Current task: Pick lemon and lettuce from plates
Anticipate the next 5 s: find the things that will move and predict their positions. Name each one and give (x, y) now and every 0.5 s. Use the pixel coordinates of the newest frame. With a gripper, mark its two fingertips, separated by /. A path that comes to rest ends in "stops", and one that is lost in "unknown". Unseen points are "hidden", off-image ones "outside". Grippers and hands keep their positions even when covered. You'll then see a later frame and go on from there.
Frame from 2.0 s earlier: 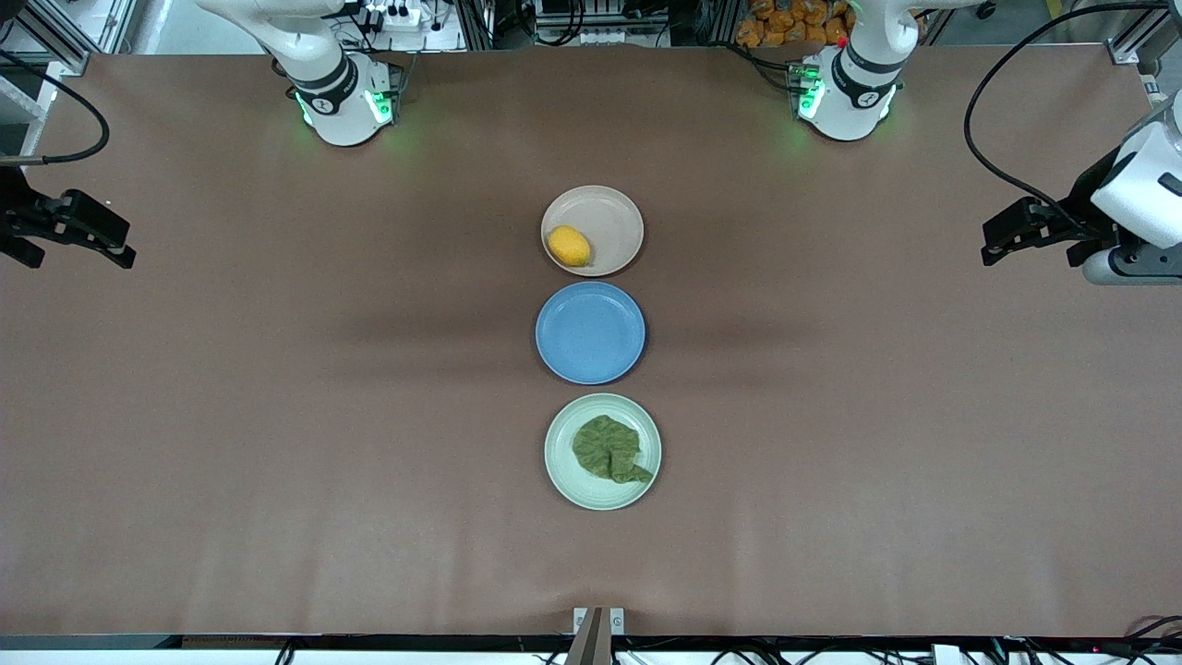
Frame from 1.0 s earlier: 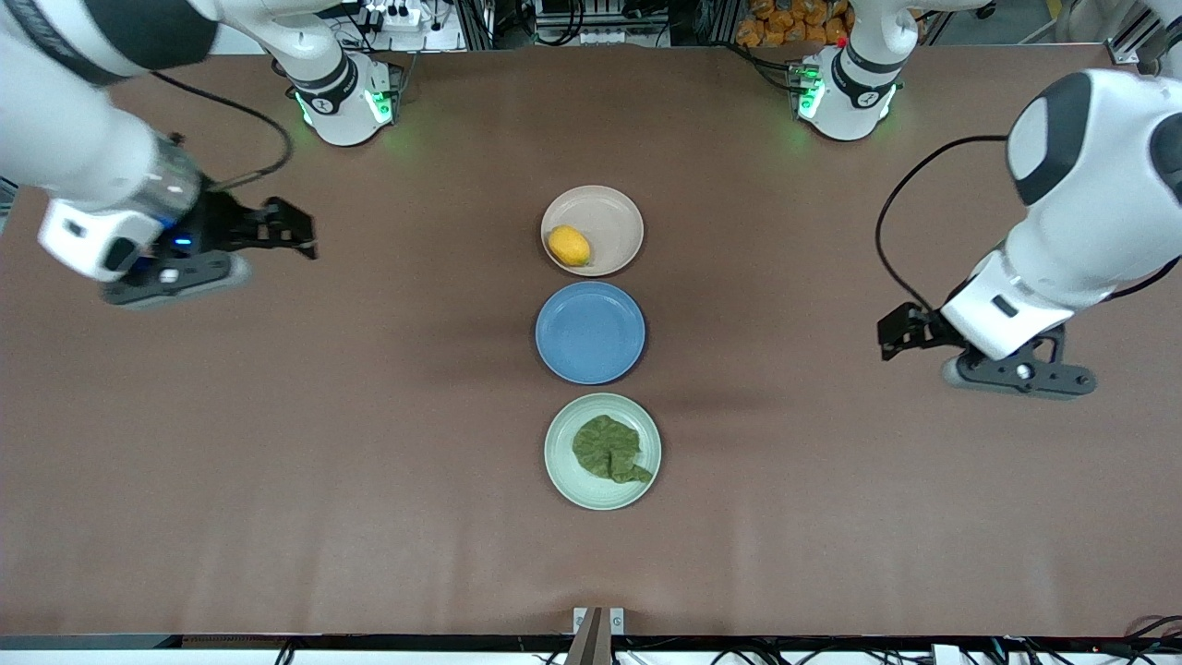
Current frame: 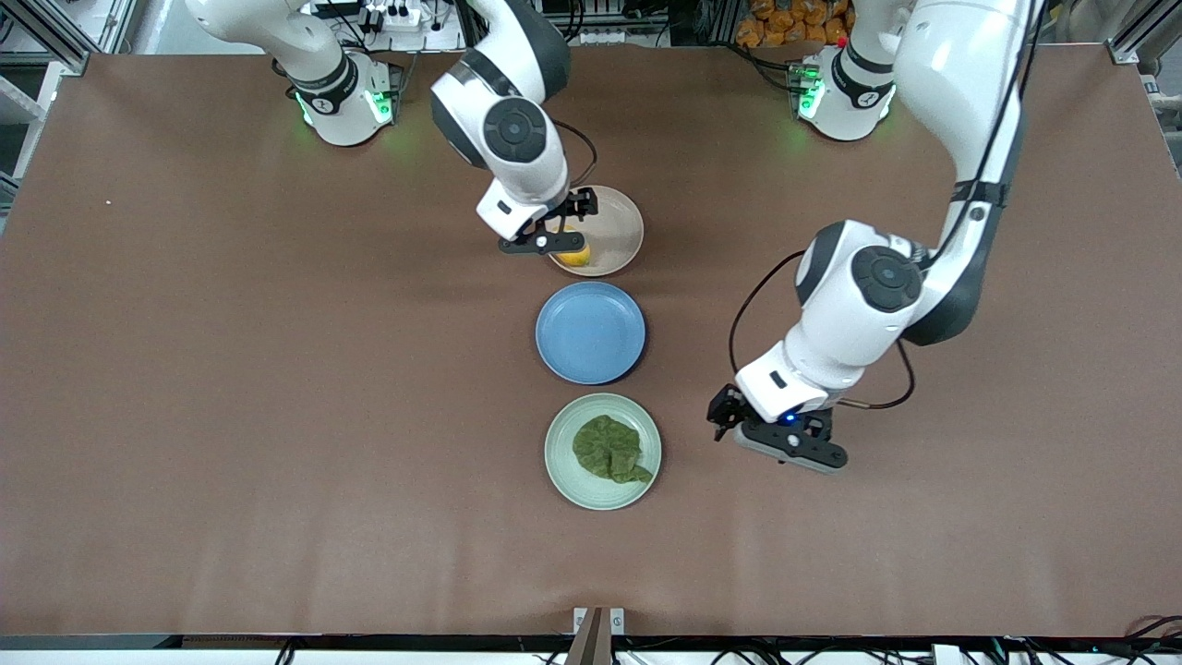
yellow lemon: (569, 246) (569, 246) (569, 246) (569, 246) (569, 246) (570, 243) (560, 246) (467, 312) (371, 357) (342, 362) (346, 360)
green lettuce leaf: (609, 449) (609, 449) (609, 449) (609, 449) (609, 449) (609, 449) (611, 449) (611, 450) (614, 453) (610, 458) (667, 462)
robot's left gripper: (719, 438)/(778, 458) (658, 457)/(713, 480) (621, 451)/(671, 477) (602, 448)/(650, 473) (598, 450)/(644, 474) (593, 443)/(637, 468) (604, 452)/(635, 468) (612, 459)/(621, 464) (619, 464)/(620, 464) (620, 461)/(621, 462) (625, 450)/(626, 450)
robot's right gripper: (527, 218)/(579, 215) (544, 227)/(592, 224) (545, 231)/(591, 228) (547, 243)/(593, 239) (549, 242)/(589, 238) (552, 241)/(587, 239) (540, 241)/(579, 241) (453, 306)/(493, 306) (336, 351)/(375, 351) (313, 354)/(350, 353) (321, 352)/(363, 350)

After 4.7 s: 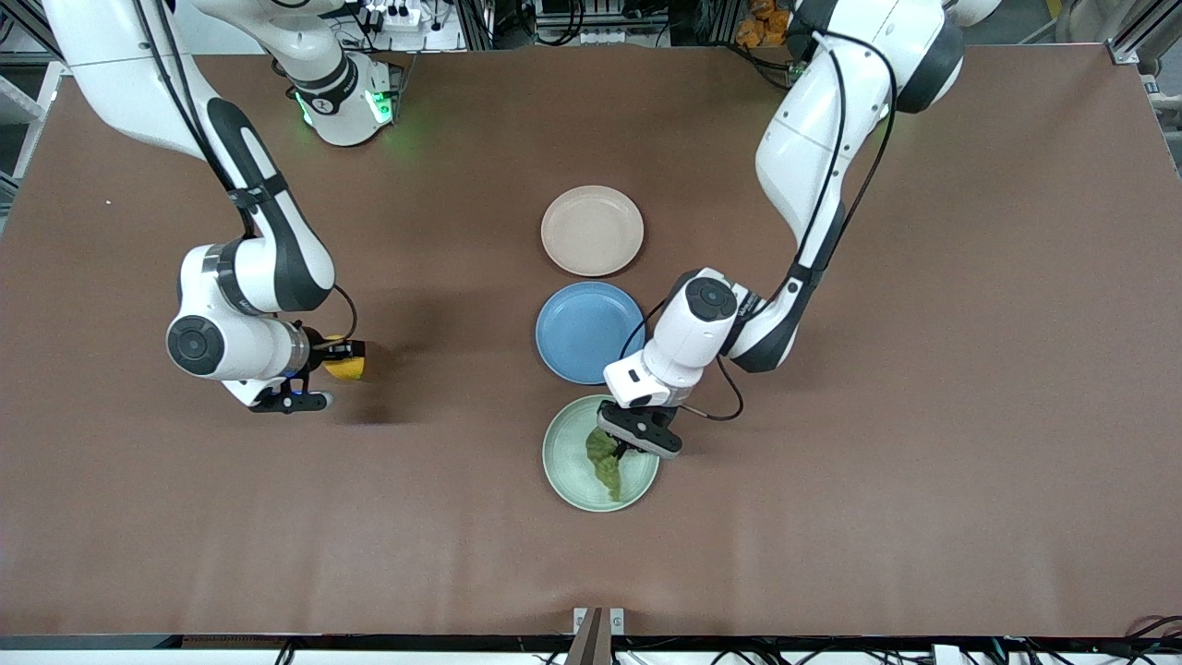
green lettuce leaf: (608, 460) (696, 463) (784, 465) (828, 440) (856, 416) stops
robot's left gripper: (615, 455)/(616, 455) (663, 462)/(664, 463) (785, 461)/(786, 461) (855, 431)/(856, 431) (863, 423)/(881, 424) (888, 427)/(946, 430) (952, 386)/(1021, 387) (987, 351)/(1061, 351) (1029, 306)/(1108, 303) (1032, 273)/(1113, 271) (1028, 274)/(1108, 271)
robot's right gripper: (320, 353)/(357, 351) (315, 353)/(363, 351) (235, 362)/(291, 361) (145, 336)/(213, 336) (89, 278)/(168, 278) (87, 271)/(166, 270) (80, 257)/(160, 257) (64, 244)/(145, 246) stops

